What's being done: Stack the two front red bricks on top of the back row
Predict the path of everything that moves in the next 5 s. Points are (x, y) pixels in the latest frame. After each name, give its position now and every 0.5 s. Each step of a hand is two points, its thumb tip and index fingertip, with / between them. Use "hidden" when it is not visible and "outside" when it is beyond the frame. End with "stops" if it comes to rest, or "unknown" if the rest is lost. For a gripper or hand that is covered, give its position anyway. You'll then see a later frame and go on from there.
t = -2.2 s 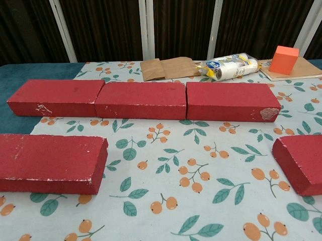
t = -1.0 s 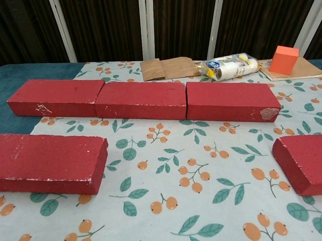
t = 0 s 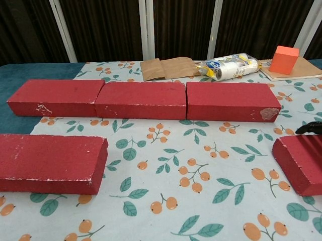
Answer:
red brick: (303, 163) (303, 163) (300, 161) (293, 120) (276, 81) (240, 73) (209, 80) (202, 82) (197, 84) (193, 86) (191, 86)
right robot hand: (321, 181)/(296, 133) (321, 181)/(287, 133) (321, 180)/(281, 133) (302, 136)/(266, 93) (263, 96)/(236, 60) (207, 86)/(193, 60) (177, 90)/(169, 66) (172, 90)/(164, 66) (167, 93)/(161, 68) (164, 94)/(158, 70) (163, 95)/(156, 70)

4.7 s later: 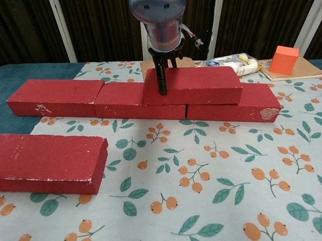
right robot hand: (164, 94)/(157, 70) (162, 95)/(156, 70) (162, 95)/(157, 70) (163, 95)/(158, 69) (163, 94)/(157, 68) (162, 93)/(157, 67) (162, 93)/(157, 66) (160, 93)/(156, 65) (151, 78)/(146, 46) (223, 41)/(214, 18) (278, 17)/(267, 0)

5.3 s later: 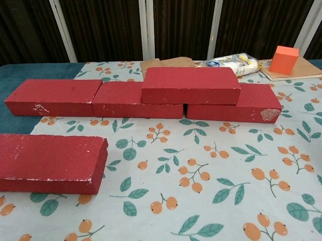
red brick with chipped edges: (50, 164) (50, 164) (50, 164) (50, 164) (50, 164) (50, 164) (50, 163) (51, 162) (52, 161) (61, 124) (75, 82)
left robot hand: outside outside (0, 156)/(35, 107) (2, 167)/(44, 117) (6, 185)/(59, 133) (6, 184)/(57, 132) (10, 183)/(57, 132) (13, 180)/(59, 132) (20, 181)/(63, 134) (38, 142)/(75, 98) (58, 94)/(88, 59)

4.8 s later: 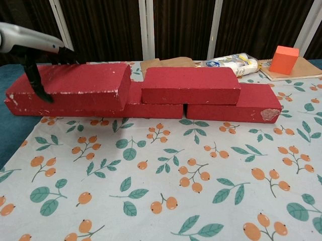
red brick with chipped edges: (70, 87) (83, 74) (86, 74) (90, 77) (95, 81) (96, 81) (98, 81) (99, 83) stops
left robot hand: (52, 101)/(85, 63) (67, 84)/(93, 53) (72, 85)/(96, 56) (77, 88)/(100, 59) (81, 91)/(106, 62) (82, 91)/(108, 63) (84, 91)/(110, 63) (86, 93)/(111, 64) stops

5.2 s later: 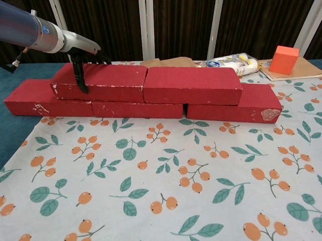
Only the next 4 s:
left robot hand: (87, 92)/(112, 64) (89, 93)/(113, 65) (89, 92)/(113, 64) (87, 93)/(113, 65) (88, 93)/(114, 65) (88, 92)/(115, 66) (86, 85)/(113, 59) (49, 58)/(77, 34) (0, 33)/(28, 14)

